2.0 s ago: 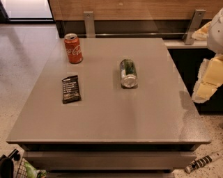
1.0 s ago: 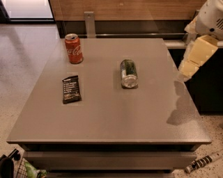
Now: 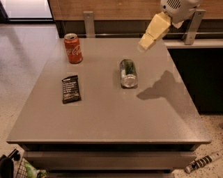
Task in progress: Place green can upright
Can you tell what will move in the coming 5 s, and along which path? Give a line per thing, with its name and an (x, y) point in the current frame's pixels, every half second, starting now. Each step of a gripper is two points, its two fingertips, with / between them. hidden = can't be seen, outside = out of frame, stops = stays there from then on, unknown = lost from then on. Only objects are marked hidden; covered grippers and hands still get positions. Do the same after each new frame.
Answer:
robot gripper: (141, 50)/(176, 27) (136, 47)/(175, 35) (132, 47)/(173, 40) (128, 48)/(170, 42) (122, 49)/(168, 44) (117, 52)/(166, 47) (115, 53)/(164, 49) (114, 56)/(163, 54) (113, 61)/(162, 58) (113, 64)/(161, 63) (112, 66)/(159, 68)

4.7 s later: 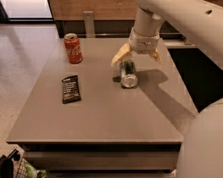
green can: (129, 73) (129, 73) (130, 73) (132, 72) (133, 72) (133, 72) (135, 66) (136, 57) (134, 49) (133, 45) (137, 46)
robot gripper: (113, 65)/(161, 64) (112, 66)/(158, 70) (120, 72)/(145, 75) (122, 74)/(143, 74) (123, 74)/(142, 74) (123, 74)/(142, 73) (125, 67)/(144, 67) (126, 59)/(144, 58) (124, 51)/(141, 50) (124, 48)/(139, 44) (128, 49)/(140, 42)

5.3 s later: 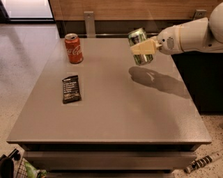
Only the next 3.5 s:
green can: (140, 47) (141, 49) (138, 53) (135, 57) (132, 62) (135, 65) stops
robot gripper: (132, 50)/(143, 42) (134, 54)/(143, 42) (133, 58)/(141, 46) (130, 63)/(138, 50) (127, 68)/(135, 55) (130, 70)/(138, 58) (131, 71)/(140, 59) (131, 71)/(140, 59)

